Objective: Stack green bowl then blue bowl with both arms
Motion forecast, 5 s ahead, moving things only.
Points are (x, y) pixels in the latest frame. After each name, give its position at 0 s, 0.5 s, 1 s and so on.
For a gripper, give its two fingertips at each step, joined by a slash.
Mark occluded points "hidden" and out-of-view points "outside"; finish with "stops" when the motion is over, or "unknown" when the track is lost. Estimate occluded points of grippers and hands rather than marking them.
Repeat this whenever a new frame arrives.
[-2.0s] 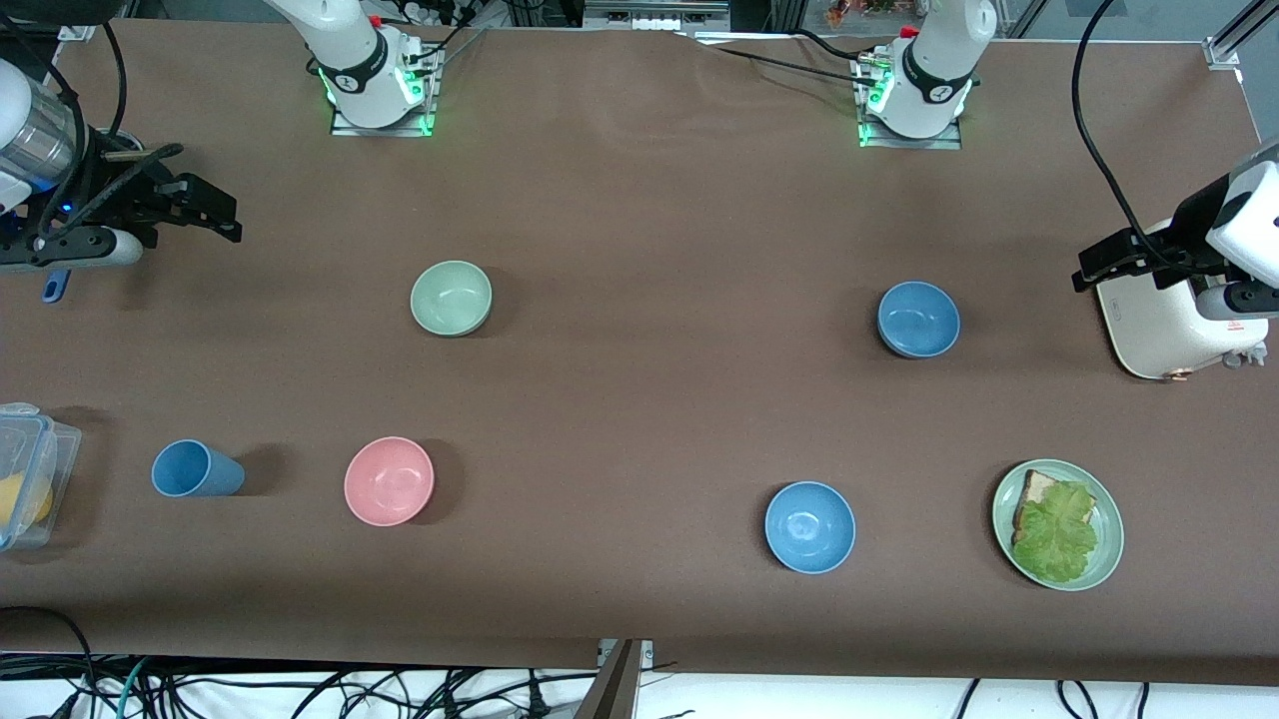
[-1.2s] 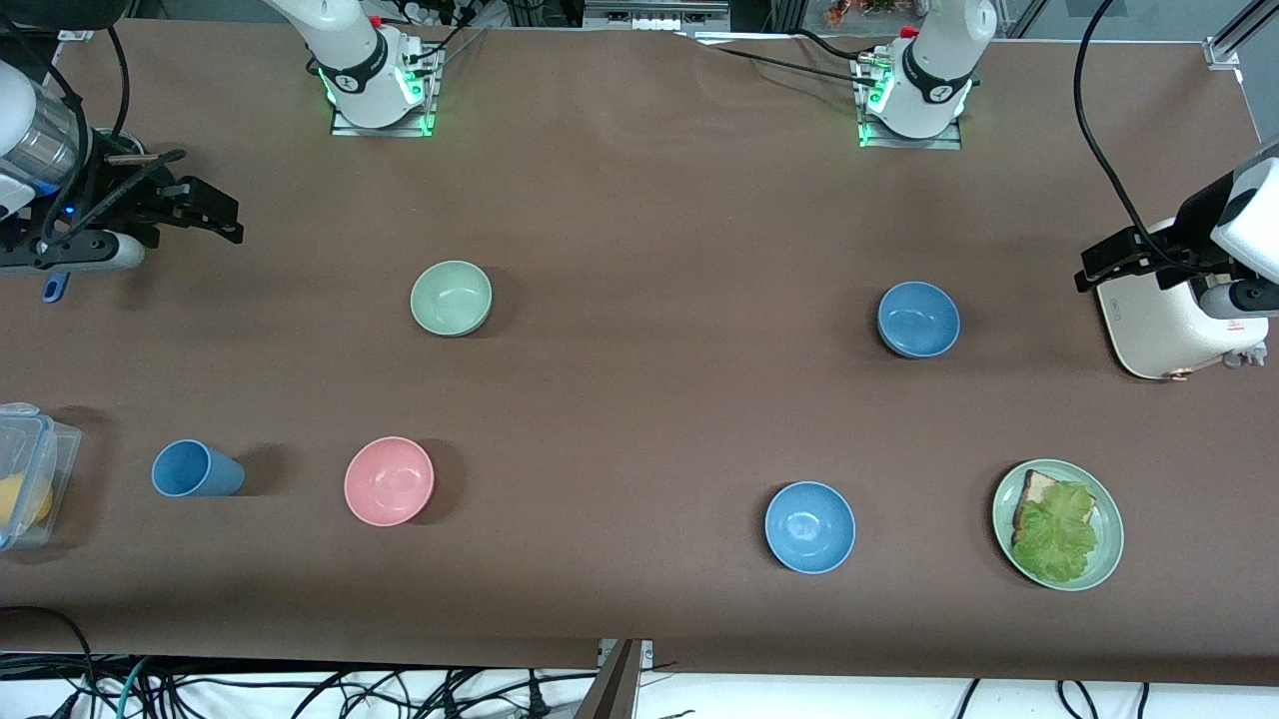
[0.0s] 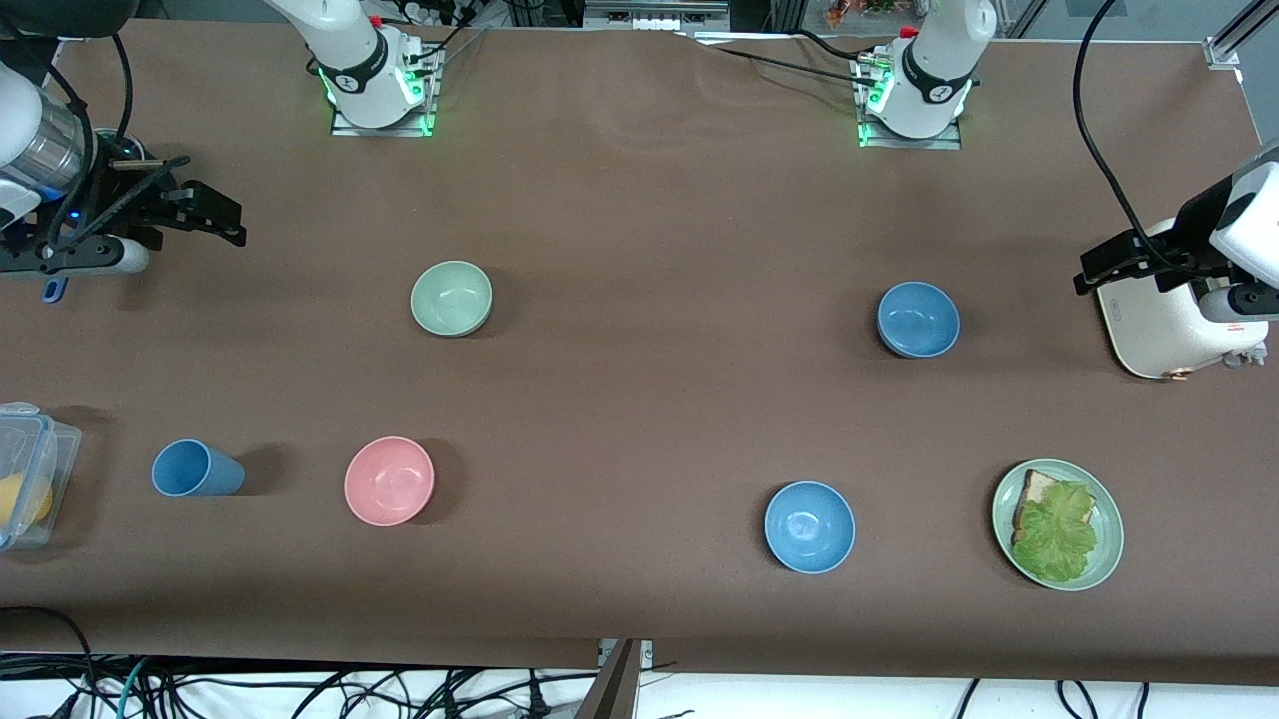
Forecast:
robot's left gripper: (1078, 286)/(1152, 283) (1078, 287)/(1152, 284) (1078, 287)/(1152, 284) (1078, 287)/(1152, 284) (1075, 287)/(1149, 285) (1062, 287)/(1136, 286) stops
robot's right gripper: (164, 242)/(240, 239) (164, 243)/(240, 239) (164, 244)/(240, 240) (165, 244)/(240, 241) (162, 258)/(238, 254) (194, 261)/(267, 255) (257, 278)/(323, 272) (332, 296)/(387, 289) (392, 294)/(443, 291) (400, 297)/(449, 294) (401, 303)/(443, 301)

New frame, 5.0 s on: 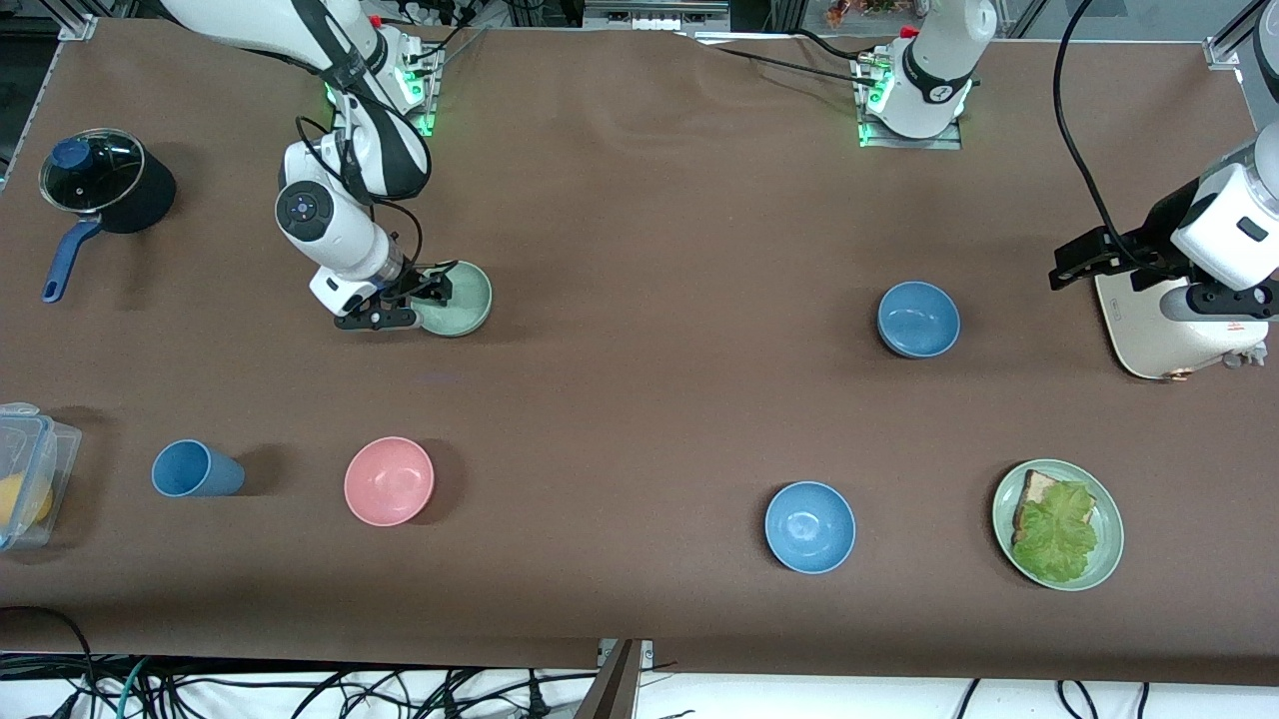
green bowl: (452, 298) (460, 301) (479, 315) (622, 337) (666, 334) (693, 336) (682, 346) stops
robot's left gripper: (1053, 282)/(1128, 282) (1051, 282)/(1126, 282) (1051, 281)/(1125, 282) (1050, 281)/(1124, 282) (1048, 281)/(1123, 282) (1053, 282)/(1127, 282) (1050, 281)/(1124, 283) (1049, 281)/(1124, 283) (1049, 282)/(1123, 283) (1046, 285)/(1119, 286) (1030, 296)/(1100, 297)
robot's right gripper: (402, 303)/(442, 301) (422, 305)/(426, 305) (442, 320)/(445, 320) (583, 335)/(586, 335) (667, 320)/(670, 320) (654, 331)/(657, 332) (638, 342)/(650, 344) (564, 360)/(614, 371) (379, 349)/(442, 366) (203, 277)/(270, 287) (192, 244)/(259, 252)

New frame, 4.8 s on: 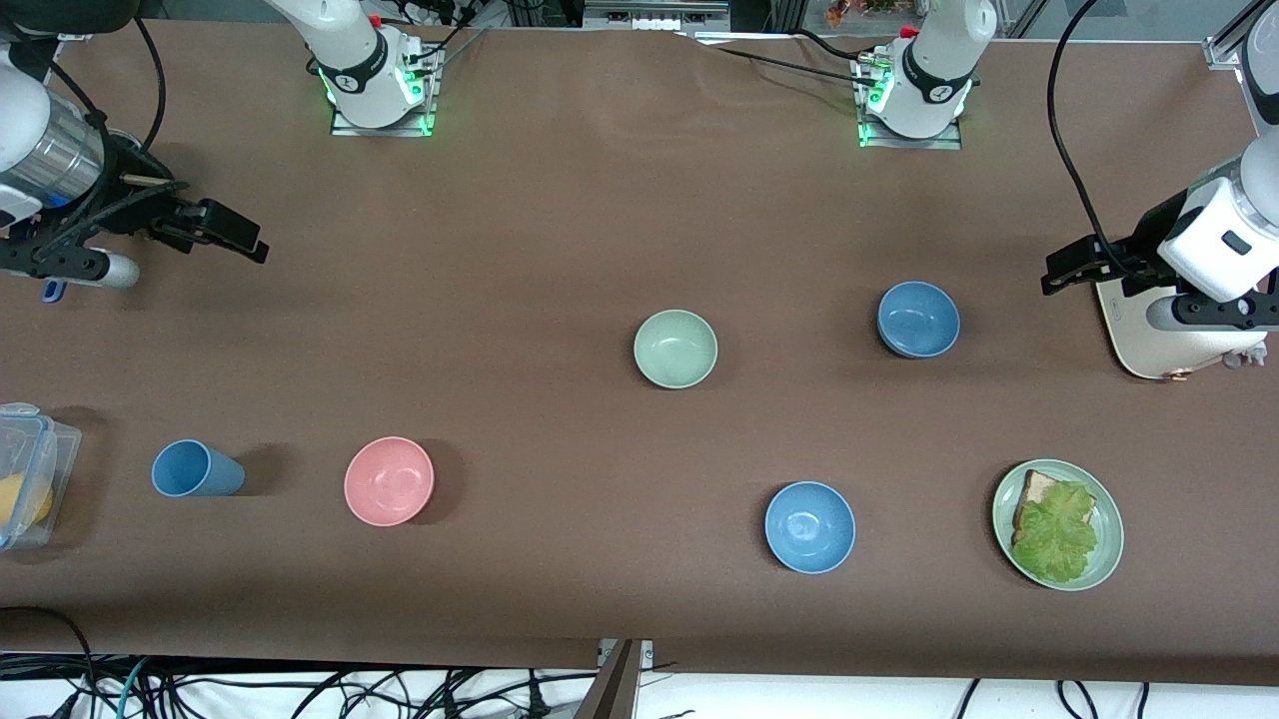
blue bowl: (917, 320) (917, 320) (917, 320) (917, 320) (917, 320) (905, 321) (818, 329) (731, 337) (689, 342) (676, 345) (675, 346)
robot's left gripper: (1045, 287)/(1118, 288) (993, 313)/(1056, 314) (966, 340)/(1021, 348) (947, 334)/(997, 345) (935, 326)/(966, 333) (946, 329)/(949, 329) (914, 348)/(916, 348) (768, 341)/(771, 341) (714, 342)/(716, 342) (713, 347)/(716, 347) (697, 346)/(726, 346)
robot's right gripper: (194, 247)/(261, 256) (178, 246)/(247, 253) (165, 240)/(235, 247) (138, 239)/(209, 248) (146, 239)/(215, 249) (163, 246)/(232, 255) stops

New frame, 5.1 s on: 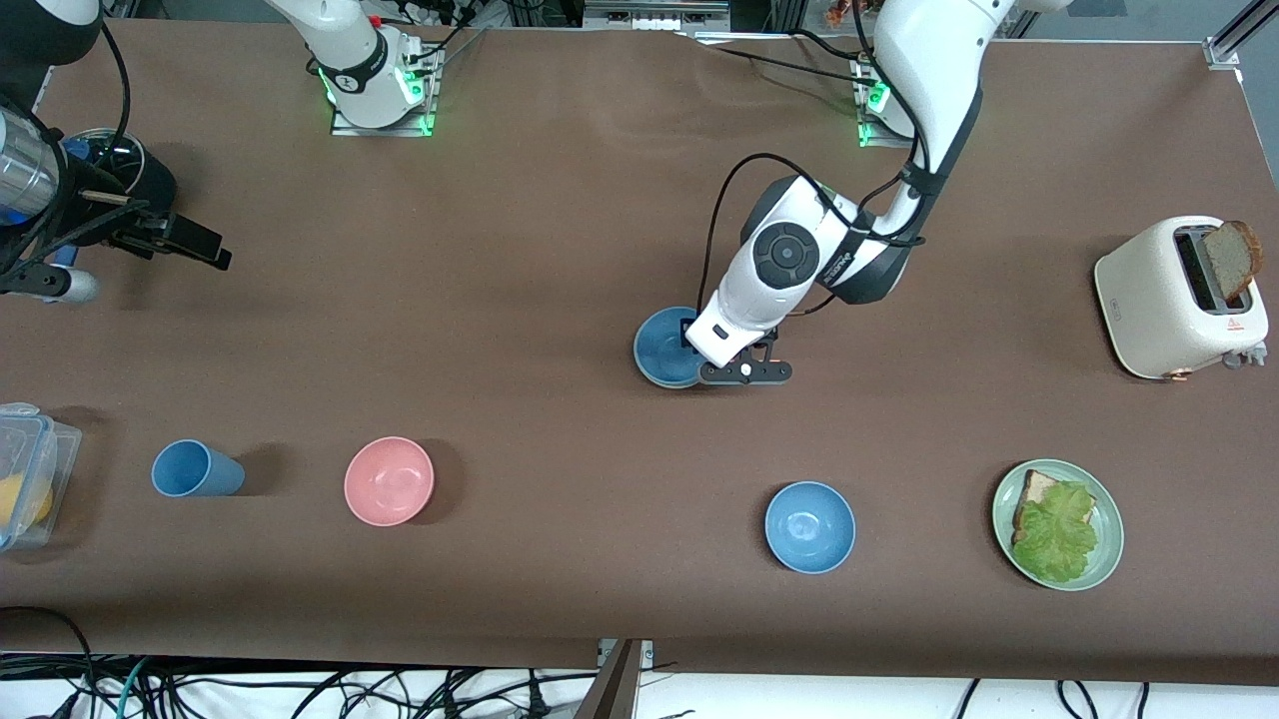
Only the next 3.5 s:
robot's left gripper: (694, 346)/(730, 346) (748, 341)/(811, 336) (960, 333)/(1026, 319) (1068, 313)/(1137, 312) (1059, 311)/(1130, 311) (1073, 312)/(1149, 311) stops

